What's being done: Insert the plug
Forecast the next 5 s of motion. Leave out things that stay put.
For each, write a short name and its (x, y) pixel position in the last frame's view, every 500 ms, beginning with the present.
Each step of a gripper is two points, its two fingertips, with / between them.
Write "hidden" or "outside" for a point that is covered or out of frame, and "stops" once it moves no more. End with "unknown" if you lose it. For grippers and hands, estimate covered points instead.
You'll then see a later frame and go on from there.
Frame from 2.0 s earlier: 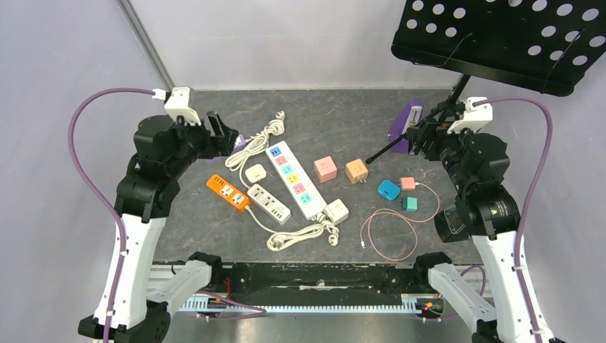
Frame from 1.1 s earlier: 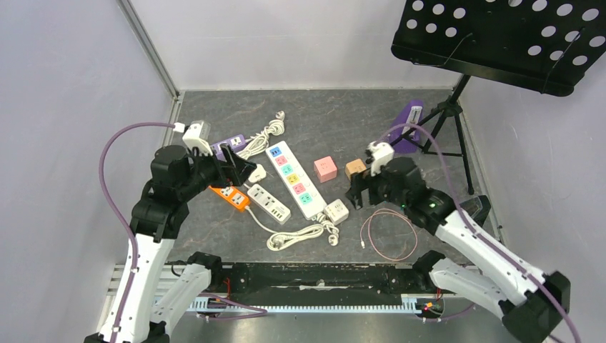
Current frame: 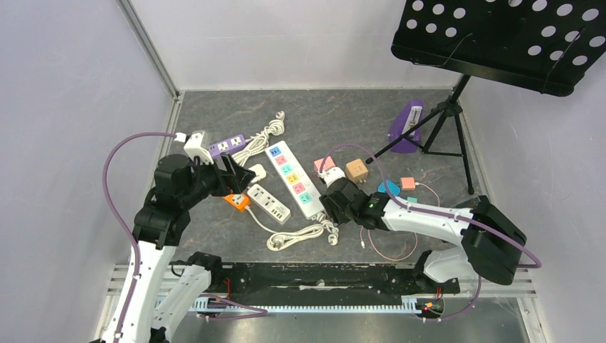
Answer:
white cube adapter: hidden (326, 198) (313, 196) (300, 193) (300, 191) (303, 190) (293, 177) (284, 164) (280, 154) stops
robot's left gripper: (233, 173)/(253, 172) (240, 174)/(259, 174) (269, 177)/(285, 189) (289, 181)/(300, 202) (300, 180)/(309, 198) (304, 180)/(312, 196) (298, 175)/(307, 191) (274, 143)/(285, 156) (272, 147)/(280, 159) (276, 146)/(282, 158) (272, 149)/(278, 160)
robot's right gripper: (332, 214)/(345, 205) (325, 202)/(339, 194) (314, 193)/(324, 189) (308, 191)/(316, 190) (308, 187)/(314, 188) (309, 187)/(316, 189) (312, 186)/(323, 185) (331, 182)/(350, 181) (333, 192)/(355, 189) (335, 198)/(357, 195) (335, 199)/(357, 196)

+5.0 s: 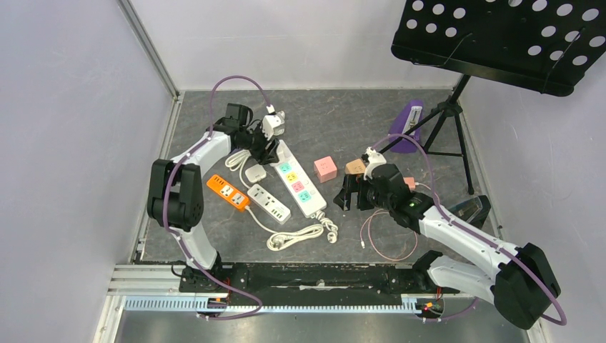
white power strip with coloured sockets: (296, 180) (296, 180) (296, 180) (297, 180) (297, 179) (299, 178) (303, 179) (308, 180) (313, 181) stops
pink cube adapter: (325, 169) (325, 169) (325, 169) (325, 169) (325, 169) (325, 168) (328, 166) (331, 164) (334, 161) stops
robot's left gripper: (272, 149)/(278, 160) (275, 146)/(281, 157) (274, 147)/(280, 158) (273, 149)/(281, 158) (276, 149)/(285, 159) (277, 149)/(286, 157) (273, 155)/(285, 161) (281, 167)/(296, 171) (286, 169)/(300, 171) (289, 167)/(304, 170) (289, 168)/(305, 169)

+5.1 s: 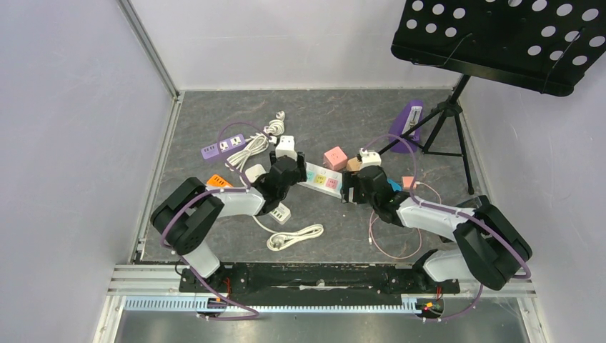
white power strip with coloured sockets: (317, 179) (318, 182) (318, 184) (318, 184) (318, 184) (318, 184) (318, 184) (316, 184) (311, 185) (306, 186) (304, 187)
robot's left gripper: (289, 168)/(304, 169) (289, 172)/(307, 173) (280, 186)/(300, 190) (285, 163)/(306, 167) (288, 172)/(303, 175) (288, 175)/(303, 178) (283, 174)/(302, 179) (264, 147)/(287, 149) (251, 156)/(275, 159) (261, 170)/(282, 174) (284, 198)/(295, 200)
robot's right gripper: (341, 191)/(363, 188) (341, 192)/(364, 190) (339, 193)/(364, 190) (339, 193)/(363, 191) (339, 194)/(363, 191) (339, 194)/(363, 191) (339, 194)/(364, 191) (351, 190)/(373, 188) (337, 196)/(354, 197) (335, 190)/(356, 193) (348, 181)/(371, 181)

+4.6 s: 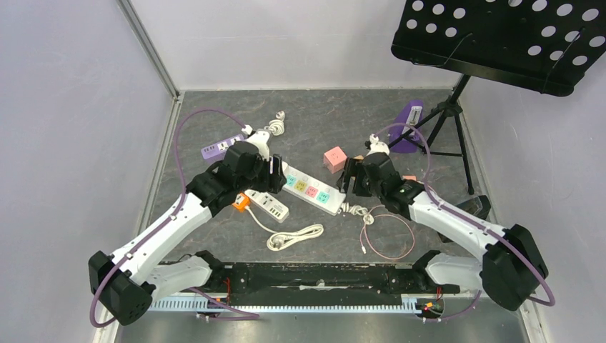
pink cube adapter: (335, 159) (335, 159) (335, 159) (335, 159) (335, 159) (329, 158) (318, 170) (313, 174) (313, 175) (309, 170) (307, 167)
robot's left gripper: (267, 176)/(285, 180) (287, 199)/(294, 200) (284, 194)/(284, 194) (275, 184)/(275, 184) (274, 175)/(274, 175) (274, 169)/(284, 168) (290, 165)/(306, 167) (303, 177)/(314, 180) (308, 181)/(316, 184) (308, 167)/(314, 184) (310, 161)/(313, 184)
robot's right gripper: (338, 183)/(360, 184) (350, 179)/(374, 178) (347, 168)/(370, 164) (330, 157)/(353, 149) (329, 163)/(348, 152) (330, 162)/(342, 154) (311, 181)/(322, 166) (311, 187)/(319, 169) (309, 189)/(324, 162) (312, 171)/(332, 160) (308, 163)/(330, 165)

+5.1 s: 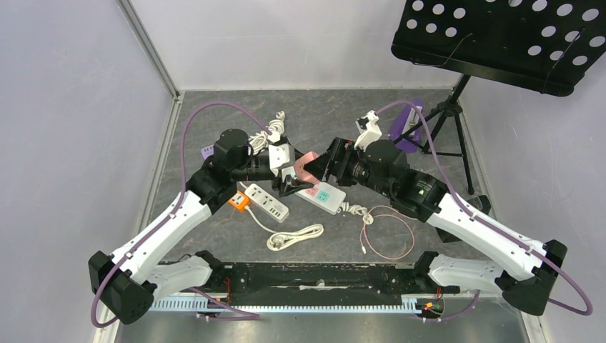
pink cube adapter: (308, 167) (306, 165) (320, 163) hidden hidden hidden hidden hidden hidden hidden hidden
robot's left gripper: (311, 161)/(313, 184) (307, 157)/(312, 181) (263, 150)/(283, 164) (227, 157)/(252, 161) (198, 164)/(222, 159) stops
robot's right gripper: (306, 165)/(326, 167) (306, 163)/(320, 165) (316, 164)/(333, 167) (292, 169)/(310, 173) (292, 174)/(309, 178) (293, 176)/(310, 180) (295, 173)/(311, 178) stops

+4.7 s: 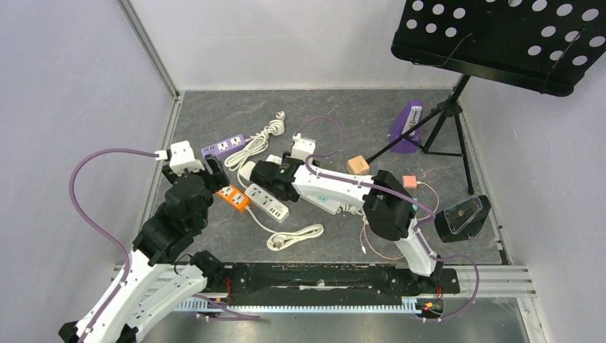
tan cube adapter: (358, 167) (358, 167) (358, 167) (358, 167) (358, 167) (357, 168) (356, 168) (353, 168) (344, 170) (314, 188) (304, 194)
robot's left gripper: (195, 167)/(219, 161) (194, 167)/(218, 161) (193, 168)/(218, 161) (193, 168)/(218, 161) (199, 167)/(226, 161) (248, 175)/(270, 180) (263, 178)/(283, 181) (264, 177)/(284, 180) (267, 177)/(286, 181) (282, 175)/(298, 179) (288, 189)/(303, 191)
robot's right gripper: (297, 173)/(313, 178) (297, 171)/(312, 177) (295, 174)/(311, 180) (294, 176)/(310, 181) (287, 164)/(315, 168) (336, 177)/(364, 173) (349, 173)/(373, 163) (347, 171)/(364, 163) (340, 169)/(354, 161) (308, 197)/(315, 180) (298, 204)/(304, 185)

